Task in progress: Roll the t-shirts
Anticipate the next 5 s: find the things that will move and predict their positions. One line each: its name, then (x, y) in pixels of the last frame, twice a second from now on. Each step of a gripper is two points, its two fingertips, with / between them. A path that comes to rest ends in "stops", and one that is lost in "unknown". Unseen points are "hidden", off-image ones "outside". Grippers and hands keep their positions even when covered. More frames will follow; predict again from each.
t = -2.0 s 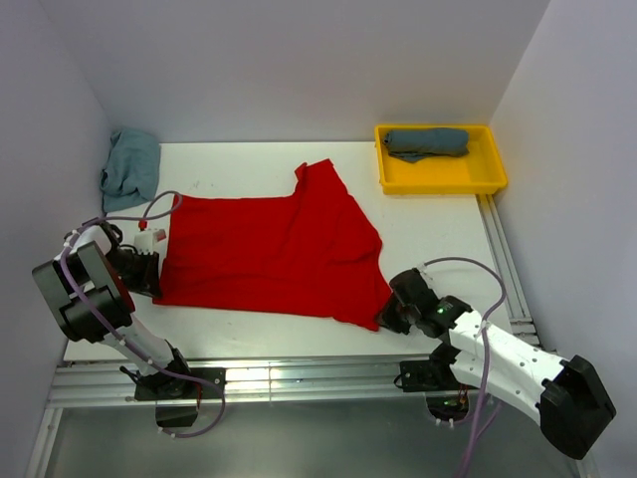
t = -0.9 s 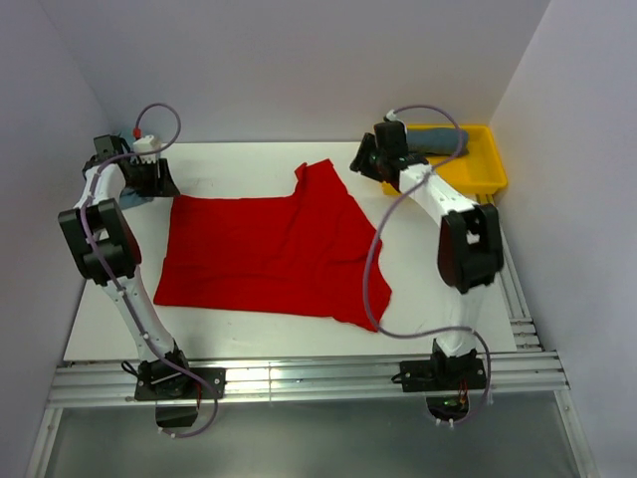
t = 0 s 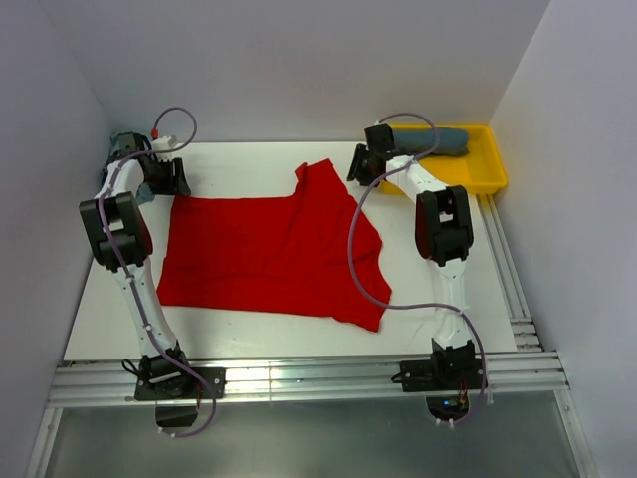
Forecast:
red t-shirt: (279, 253) (279, 253) (279, 253) (280, 252) (280, 252) (280, 251) (280, 249) (280, 252) (279, 262) (278, 269) (278, 271)
robot's left gripper: (178, 194)/(191, 193) (175, 195)/(190, 194) (184, 197)/(187, 197) (189, 194)/(189, 194) (186, 194)/(186, 194) (182, 190)/(182, 190) (180, 188)/(180, 188) (178, 194)/(178, 194) (179, 209)/(179, 209) (175, 223)/(175, 223) (176, 236)/(178, 237)
robot's right gripper: (349, 180)/(360, 184) (345, 185)/(357, 188) (341, 187)/(354, 190) (340, 187)/(352, 190) (344, 189)/(347, 189) (352, 189)/(352, 189) (359, 183)/(359, 183) (364, 181)/(364, 181) (363, 219)/(363, 219) (373, 237)/(373, 237) (368, 251)/(368, 251)

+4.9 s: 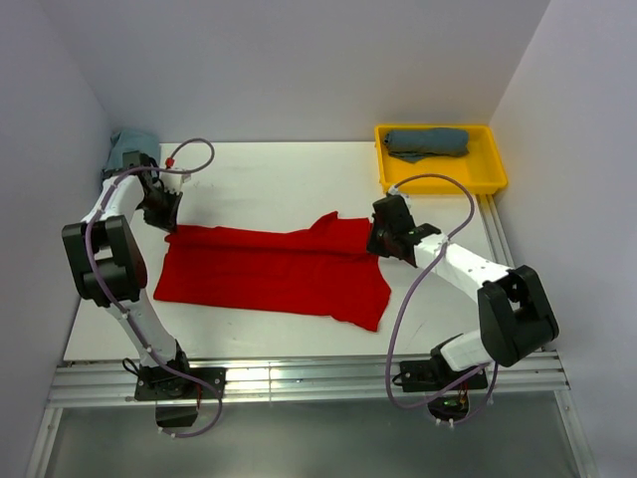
robot's left gripper: (176, 232)/(176, 232) (169, 235)/(181, 238) (160, 224)/(173, 227) (164, 207)/(176, 210) (167, 206)/(178, 209) (168, 206)/(179, 209) (170, 206)/(180, 209) (174, 213)/(183, 216) (176, 219)/(186, 222) stops
robot's right gripper: (369, 248)/(369, 248) (365, 253)/(368, 254) (358, 226)/(368, 228) (331, 216)/(345, 220) (325, 214)/(336, 219) (331, 219)/(331, 219) (321, 229)/(321, 229) (304, 263)/(304, 263) (307, 293)/(307, 293) (300, 290)/(317, 294) (330, 233)/(346, 239)

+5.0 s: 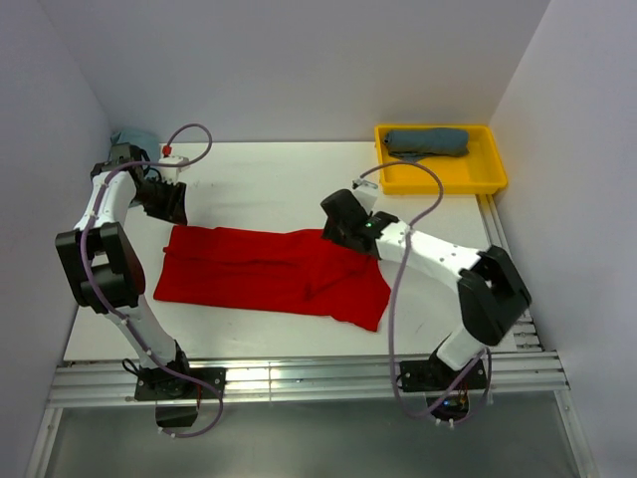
robot's right gripper: (329, 233)/(345, 238) (325, 245)/(335, 247) (338, 266)/(338, 266) (340, 286)/(340, 286) (355, 305)/(365, 307) (374, 261)/(384, 266) (360, 244)/(369, 248) (367, 248)/(368, 248) (375, 245)/(375, 245) (368, 228)/(375, 231) (368, 234)/(370, 235)

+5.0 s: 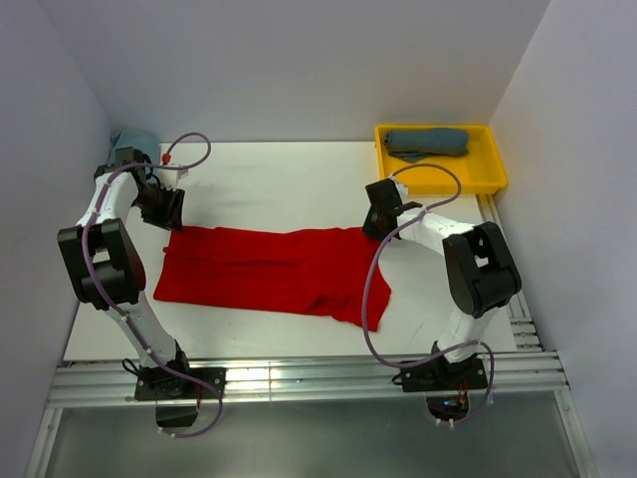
robot's left gripper: (172, 228)/(182, 231) (168, 235)/(176, 236) (170, 233)/(182, 234) (180, 224)/(184, 224) (181, 219)/(181, 219) (180, 215)/(180, 215) (175, 218)/(186, 218) (183, 228)/(185, 228) (184, 224)/(184, 224) (184, 217)/(184, 217) (169, 201)/(180, 201)
robot's right gripper: (369, 234)/(369, 235) (377, 227)/(377, 227) (376, 219)/(387, 224) (371, 226)/(382, 231) (375, 228)/(376, 229) (380, 226)/(380, 226) (380, 226)/(380, 226) (379, 226)/(379, 226) (381, 226)/(381, 226) (385, 220)/(385, 220) (381, 218)/(395, 224)

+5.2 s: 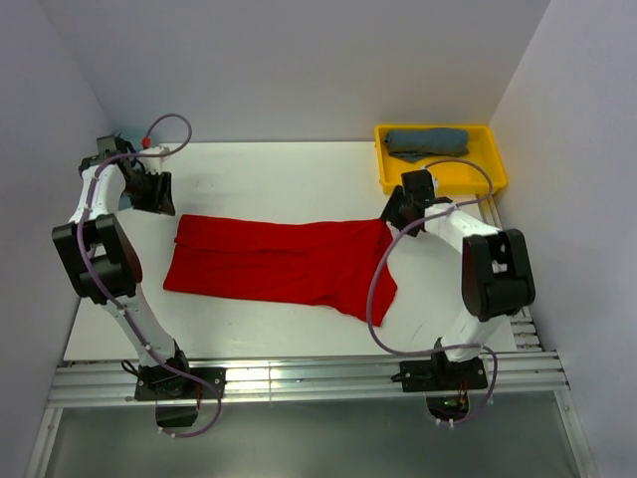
red t-shirt: (285, 262) (285, 262) (285, 262) (307, 264) (332, 263) (342, 262) (342, 262) (342, 262) (342, 262) stops
robot's left gripper: (163, 212)/(175, 213) (164, 222)/(177, 225) (165, 227)/(176, 231) (164, 234)/(175, 238) (168, 240)/(179, 243) (196, 214)/(207, 215) (227, 217)/(236, 216) (231, 220)/(240, 219) (236, 222)/(243, 221) (239, 223)/(243, 223) (240, 231)/(240, 231)
robot's right gripper: (384, 221)/(401, 230) (371, 253)/(392, 262) (367, 260)/(384, 265) (392, 268)/(392, 268) (428, 257)/(434, 259) (408, 240)/(428, 248) (270, 255)/(286, 256) (220, 273)/(235, 273) (218, 282)/(233, 282) (228, 287)/(231, 287) (227, 294)/(227, 294)

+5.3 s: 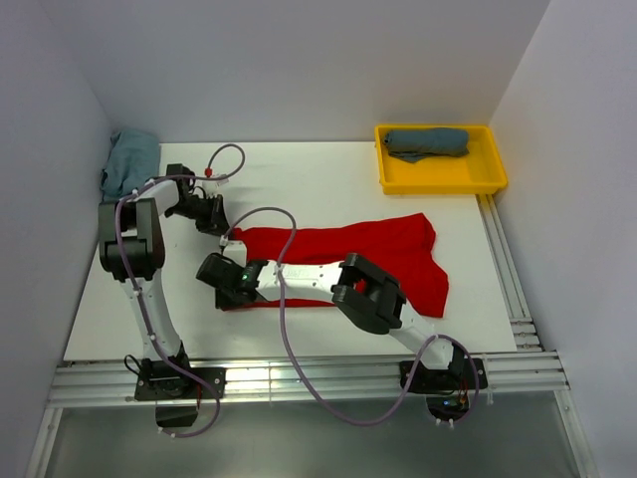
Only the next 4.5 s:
robot's left gripper: (233, 236)/(233, 236) (227, 237)/(227, 237) (226, 234)/(226, 234) (230, 226)/(231, 226) (241, 223)/(243, 223) (246, 227)/(252, 229) (250, 213)/(265, 218) (230, 208)/(245, 211) (234, 233)/(245, 235) (241, 233)/(249, 233)
robot's right gripper: (224, 304)/(224, 304) (226, 310)/(226, 310) (221, 303)/(221, 303) (227, 299)/(227, 299) (239, 300)/(239, 300) (249, 305)/(249, 305) (250, 305)/(250, 305) (252, 306)/(252, 306) (254, 302)/(254, 302) (261, 302)/(263, 303)

